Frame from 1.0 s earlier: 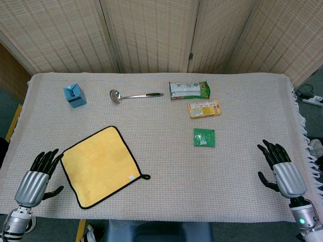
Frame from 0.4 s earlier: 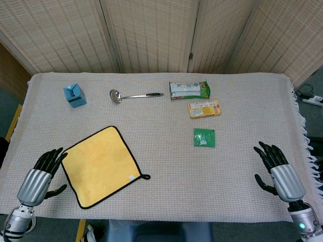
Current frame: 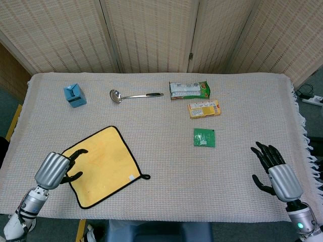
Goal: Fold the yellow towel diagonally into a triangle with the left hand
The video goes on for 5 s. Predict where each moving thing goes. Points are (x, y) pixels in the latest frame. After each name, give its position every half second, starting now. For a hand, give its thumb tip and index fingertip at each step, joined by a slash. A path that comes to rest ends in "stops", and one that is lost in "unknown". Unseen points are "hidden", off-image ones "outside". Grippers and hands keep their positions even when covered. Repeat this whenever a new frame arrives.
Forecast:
yellow towel with dark backing: (99, 167) (99, 167) (99, 167) (99, 167) (99, 167) (99, 167) (99, 167) (99, 167) (99, 167) (99, 172) (98, 175)
left robot hand: (82, 173)/(87, 152) (99, 146)/(103, 136) (106, 140)/(111, 128) (109, 135)/(113, 125) (110, 131)/(111, 123) (111, 130)/(111, 124) (108, 134)/(110, 126) (109, 134)/(108, 129) (109, 134)/(108, 129) (99, 153)/(100, 148) (94, 173)/(95, 168)
right robot hand: (253, 175)/(251, 148) (251, 180)/(248, 152) (258, 177)/(256, 149) (262, 177)/(261, 149) (264, 176)/(264, 148) (265, 176)/(264, 148) (266, 175)/(266, 147) (266, 175)/(266, 147) (263, 177)/(262, 149) (258, 181)/(256, 153) (254, 184)/(252, 155)

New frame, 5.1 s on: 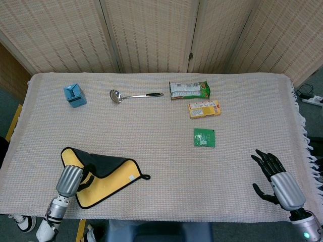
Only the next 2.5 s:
left robot hand: (93, 176)/(94, 172) (92, 185)/(93, 181) (88, 194)/(89, 191) (87, 202)/(89, 198) (85, 203)/(87, 191) (82, 203)/(83, 178)

